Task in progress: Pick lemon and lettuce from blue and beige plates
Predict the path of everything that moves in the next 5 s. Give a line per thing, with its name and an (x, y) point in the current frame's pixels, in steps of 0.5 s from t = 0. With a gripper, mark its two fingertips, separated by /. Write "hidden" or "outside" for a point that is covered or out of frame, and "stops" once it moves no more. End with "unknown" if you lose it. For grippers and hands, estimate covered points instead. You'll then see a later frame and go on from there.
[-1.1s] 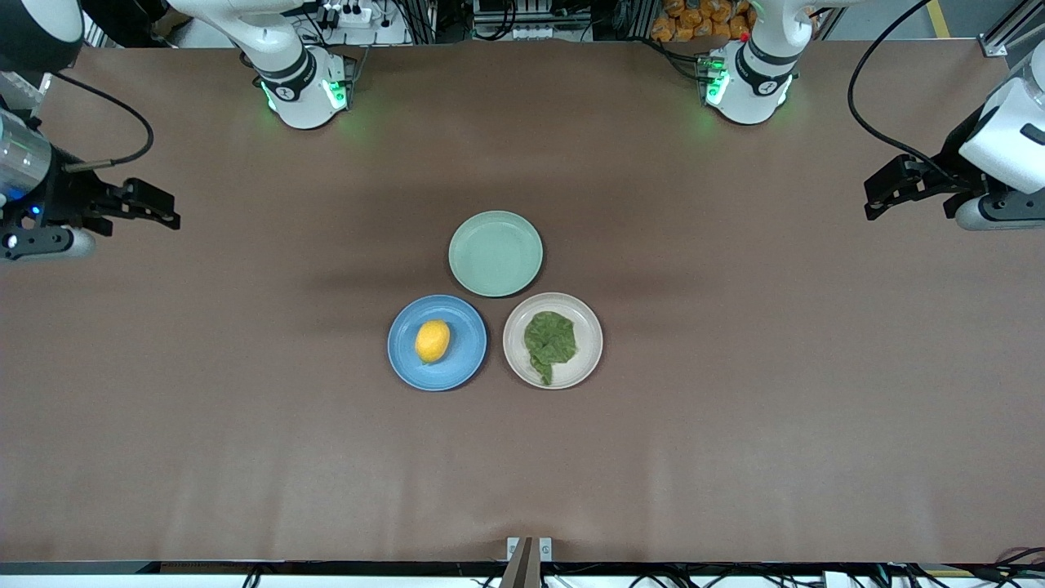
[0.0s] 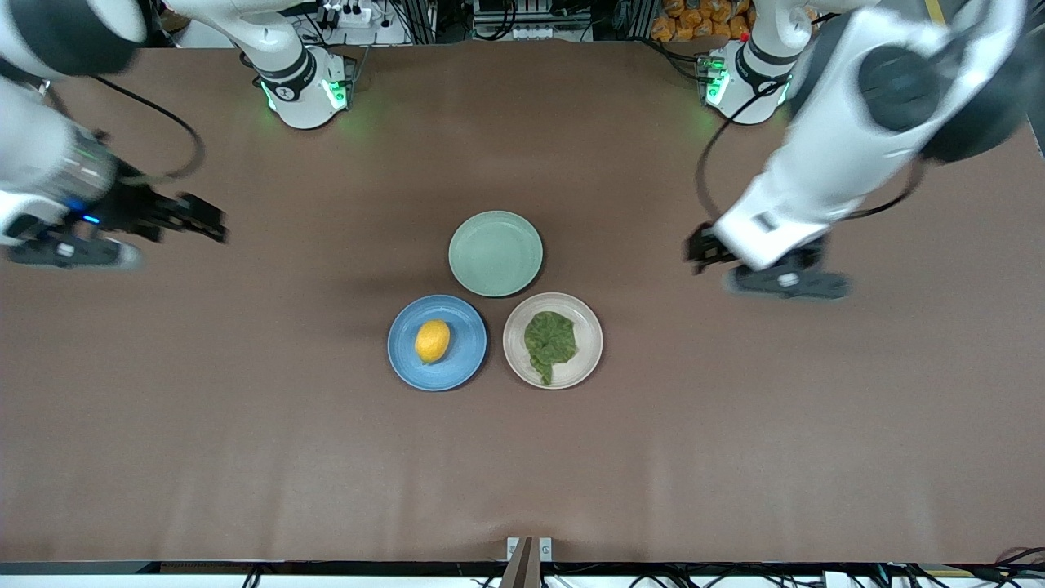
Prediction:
yellow lemon: (433, 341) (433, 341) (433, 341) (433, 341) (433, 342) (425, 345) (372, 345) (283, 338) (259, 339) stops
green lettuce leaf: (550, 343) (550, 343) (550, 343) (550, 343) (550, 345) (557, 347) (617, 339) (731, 326) (743, 337) (728, 350) (731, 350)
robot's left gripper: (699, 270)/(762, 276) (553, 320)/(606, 322) (522, 350)/(568, 357) (522, 349)/(564, 357) (526, 351)/(559, 358) (547, 359)/(549, 360) (610, 348)/(612, 348) (747, 347)/(749, 346) (757, 347)/(758, 347) (754, 362)/(792, 357) (794, 317)/(857, 307)
robot's right gripper: (165, 237)/(224, 237) (320, 305)/(369, 315) (386, 325)/(424, 345) (408, 333)/(445, 352) (418, 334)/(449, 350) (422, 339)/(446, 352) (364, 341)/(393, 348) (265, 335)/(296, 336) (234, 339)/(263, 339) (242, 338)/(270, 337) (249, 336)/(276, 335)

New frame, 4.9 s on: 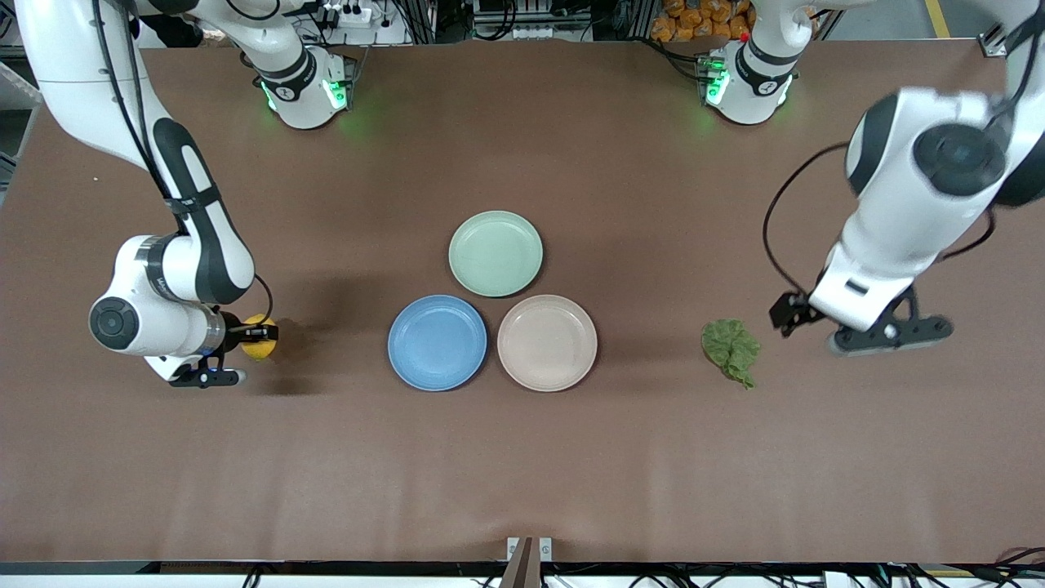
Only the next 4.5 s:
robot's left gripper: (786, 333)/(847, 325) (829, 268)/(901, 264) (853, 232)/(927, 232) (867, 229)/(941, 226) (873, 229)/(947, 226) (858, 225)/(929, 225) stops
robot's right gripper: (247, 337)/(275, 336) (242, 335)/(282, 333) (226, 330)/(271, 325) (136, 277)/(195, 267) (109, 254)/(172, 244) (112, 254)/(176, 243) (113, 249)/(177, 239) (120, 242)/(184, 231) (124, 238)/(187, 227) (129, 238)/(192, 226)

